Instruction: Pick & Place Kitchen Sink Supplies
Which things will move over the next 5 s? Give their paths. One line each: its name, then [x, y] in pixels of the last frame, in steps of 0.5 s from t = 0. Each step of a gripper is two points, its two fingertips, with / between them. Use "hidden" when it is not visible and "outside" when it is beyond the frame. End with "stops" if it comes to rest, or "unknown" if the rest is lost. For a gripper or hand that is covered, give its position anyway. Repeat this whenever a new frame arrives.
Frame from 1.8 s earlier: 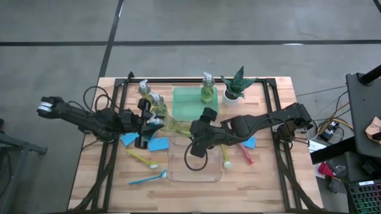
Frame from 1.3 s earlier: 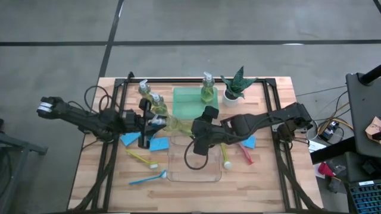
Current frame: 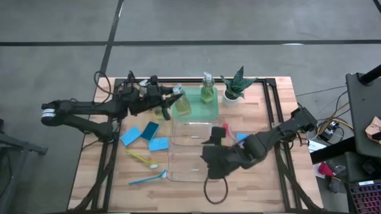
yellow-green soap pump bottle: [182, 103] [185, 96] [187, 88] [190, 87] [192, 88] [193, 90] [197, 93] [203, 97] [208, 100] stops
robot's left gripper: [179, 86]/[181, 91] [183, 79]/[185, 83] [185, 72]/[188, 75] [189, 71]/[192, 74] [192, 75]/[194, 78] [192, 74]/[194, 77] [192, 80]/[195, 83] [202, 85]/[204, 89] [212, 87]/[215, 90] [212, 87]/[215, 92] [209, 83]/[212, 88]
robot's right gripper: [201, 156]/[202, 145] [210, 157]/[210, 156] [216, 158]/[216, 158] [226, 149]/[226, 149] [231, 143]/[231, 143] stops

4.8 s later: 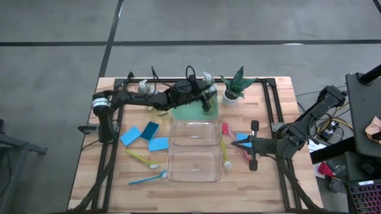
yellow-green soap pump bottle: [159, 103] [159, 103] [159, 103] [159, 103] [159, 103] [159, 103] [159, 103] [160, 102] [160, 102] [161, 101] [166, 96]
robot's left gripper: [211, 85]/[215, 90] [198, 84]/[202, 92] [165, 92]/[171, 99] [147, 98]/[154, 103] [143, 98]/[151, 102] [145, 95]/[153, 100] [147, 89]/[155, 93] [152, 88]/[159, 92] [154, 87]/[160, 90] [156, 88]/[160, 90] [158, 80]/[162, 82]

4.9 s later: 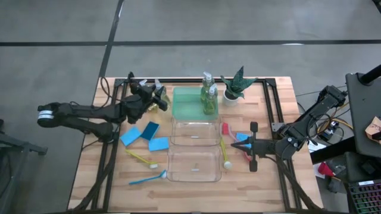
yellow-green soap pump bottle: [163, 96] [173, 96] [180, 94] [186, 90] stops
robot's left gripper: [158, 83]/[162, 85] [164, 77]/[167, 80] [182, 82]/[185, 85] [188, 74]/[190, 77] [189, 72]/[192, 74] [189, 72]/[193, 76] [187, 70]/[192, 74] [186, 70]/[191, 74] [178, 69]/[184, 76] [157, 78]/[163, 85] [138, 78]/[145, 84]

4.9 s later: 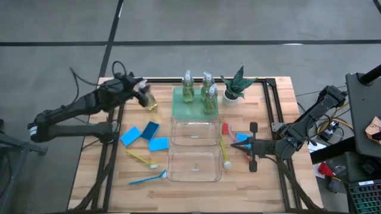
yellow-green soap pump bottle: [148, 97] [148, 97] [148, 97] [148, 97] [149, 97] [151, 97] [153, 97] [155, 95] [162, 95] [174, 94] [189, 95]
robot's left gripper: [141, 78]/[148, 84] [135, 85]/[143, 89] [138, 86]/[145, 90] [139, 84]/[147, 89] [140, 84]/[147, 88] [140, 84]/[146, 87] [143, 85]/[146, 86] [146, 81]/[149, 83] [152, 79]/[155, 81] [168, 77]/[170, 80] [188, 78]/[190, 81]

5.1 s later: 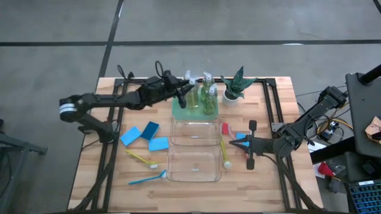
yellow-green soap pump bottle: [192, 95] [195, 100] stops
robot's left gripper: [190, 80]/[192, 83] [195, 88]/[197, 91] [194, 90]/[196, 93] [194, 91]/[196, 95] [190, 92]/[195, 99] [181, 98]/[184, 106] [171, 113]/[174, 121] [155, 120]/[161, 126] [151, 126]/[157, 131] [150, 128]/[156, 133] [150, 129]/[154, 134]

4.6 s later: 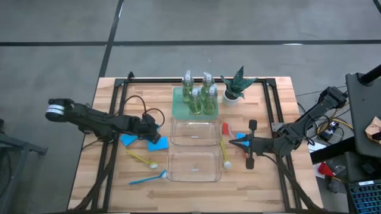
blue sponge with dark scouring side: [150, 131] hidden hidden hidden [170, 116] [188, 119] [197, 126] [199, 130] [199, 133] [199, 136] [198, 139]
robot's left gripper: [150, 129]/[156, 133] [152, 130]/[154, 133] [159, 128]/[159, 128] [160, 120]/[160, 120] [169, 116]/[169, 116] [189, 121]/[189, 121] [198, 130]/[198, 130] [197, 136]/[197, 136] [197, 133]/[197, 133] [197, 133]/[197, 133] [194, 129]/[194, 134]

